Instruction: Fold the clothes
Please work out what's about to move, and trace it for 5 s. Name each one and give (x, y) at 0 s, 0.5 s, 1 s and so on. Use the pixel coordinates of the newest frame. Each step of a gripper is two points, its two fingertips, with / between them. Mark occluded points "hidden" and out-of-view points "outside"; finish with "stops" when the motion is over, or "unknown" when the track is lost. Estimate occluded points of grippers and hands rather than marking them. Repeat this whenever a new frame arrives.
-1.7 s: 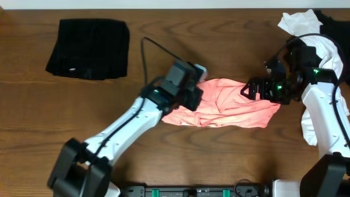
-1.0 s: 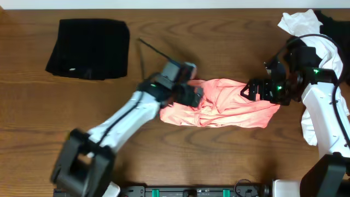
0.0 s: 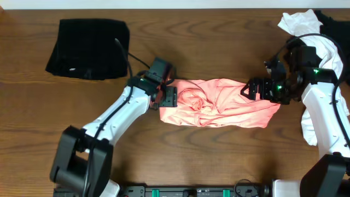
robot's left gripper: (158, 99)/(174, 99) (162, 98)/(168, 99) (167, 96)/(169, 96) (171, 88)/(173, 88) (194, 80)/(195, 80) (177, 88)/(199, 92) (155, 81)/(179, 92) (159, 84)/(178, 101) (163, 84)/(181, 101) (166, 85)/(181, 98) (170, 88)/(177, 93)

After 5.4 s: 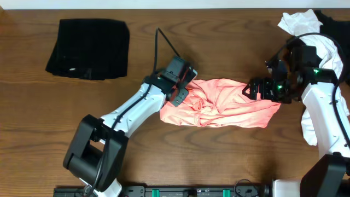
robot's left gripper: (178, 90)/(178, 90) (190, 77)/(190, 77) (189, 80)/(207, 95) (169, 75)/(192, 86) (162, 84)/(166, 85) (159, 84)/(160, 84) (165, 85)/(165, 85) (185, 92)/(185, 92) (190, 98)/(190, 98) (192, 92)/(192, 92) (192, 92)/(192, 92)
robot's right gripper: (243, 92)/(266, 95) (243, 92)/(266, 95) (243, 92)/(266, 95) (243, 92)/(266, 95) (243, 92)/(266, 96) (243, 93)/(266, 96) (243, 93)/(266, 96) (243, 93)/(266, 96) (244, 93)/(266, 97) (273, 91)/(295, 105) (271, 91)/(291, 103)

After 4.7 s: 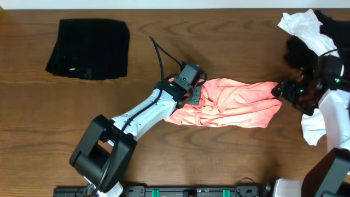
pink garment: (220, 103) (220, 103) (220, 103) (217, 103) (211, 101) (203, 100) (197, 100) (195, 101) (192, 102) stops
robot's left gripper: (192, 92)/(192, 92) (192, 92)/(192, 92) (189, 93)/(191, 93) (145, 69)/(152, 69) (115, 70)/(122, 69) (115, 72)/(123, 71) stops
robot's right gripper: (272, 91)/(295, 104) (270, 92)/(289, 104) (266, 98)/(273, 103) (264, 99)/(264, 99) (240, 79)/(240, 79) (202, 71)/(202, 71) (181, 79)/(181, 79) (166, 94)/(166, 94) (155, 104)/(163, 101) (149, 102)/(171, 93) (168, 80)/(192, 74)

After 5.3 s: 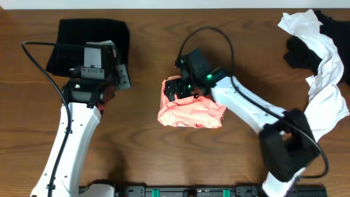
robot's left gripper: (116, 73)/(124, 72) (116, 73)/(124, 72) (111, 78)/(132, 75) (113, 84)/(140, 80) (114, 86)/(141, 82) (118, 87)/(144, 83) (125, 90)/(149, 86) (125, 87)/(150, 82) (128, 86)/(152, 81) (133, 85)/(156, 81) (139, 87)/(161, 83)
robot's right gripper: (165, 93)/(187, 88) (160, 97)/(182, 92) (180, 70)/(203, 70) (203, 67)/(226, 70) (204, 69)/(227, 72) (206, 70)/(229, 72) (206, 70)/(229, 72) (206, 70)/(229, 72) (207, 70)/(230, 72) (213, 68)/(237, 71) (222, 66)/(245, 71)

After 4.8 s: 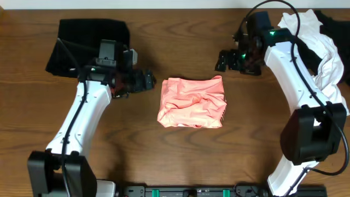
pink garment: (192, 103) (192, 103) (192, 103) (196, 102) (200, 101) (196, 94) (164, 64) (132, 35) (103, 20) (81, 20) (84, 38)
robot's left gripper: (134, 85)/(157, 81) (149, 93)/(168, 89) (153, 98)/(170, 97) (159, 100)/(176, 101) (177, 105)/(183, 106) (182, 97)/(182, 97) (173, 65)/(173, 65) (130, 26)/(130, 26) (75, 5)/(76, 5) (70, 19)/(71, 19) (77, 44)/(84, 35)
robot's right gripper: (217, 68)/(240, 71) (225, 66)/(249, 71) (225, 66)/(249, 71) (225, 65)/(248, 70) (225, 65)/(249, 70) (225, 66)/(249, 70) (225, 66)/(249, 71) (225, 67)/(249, 72) (225, 69)/(249, 73) (225, 67)/(249, 72) (223, 62)/(246, 65)

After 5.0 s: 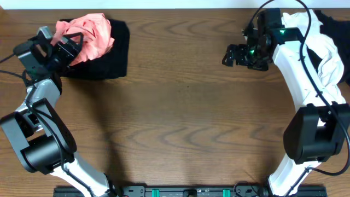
robot's left gripper: (77, 44)/(84, 35) (79, 36)/(85, 29) (77, 39)/(88, 30) (134, 57)/(155, 56) (143, 77)/(169, 81) (155, 85)/(181, 93) (157, 86)/(183, 94) (157, 86)/(183, 94) (155, 85)/(181, 93) (107, 55)/(138, 56) (84, 83)/(116, 83)
robot's right gripper: (223, 62)/(246, 65) (221, 62)/(244, 66) (213, 62)/(236, 64) (203, 59)/(227, 58) (227, 55)/(255, 57) (241, 51)/(270, 55) (253, 50)/(285, 55) (254, 53)/(286, 58) stops

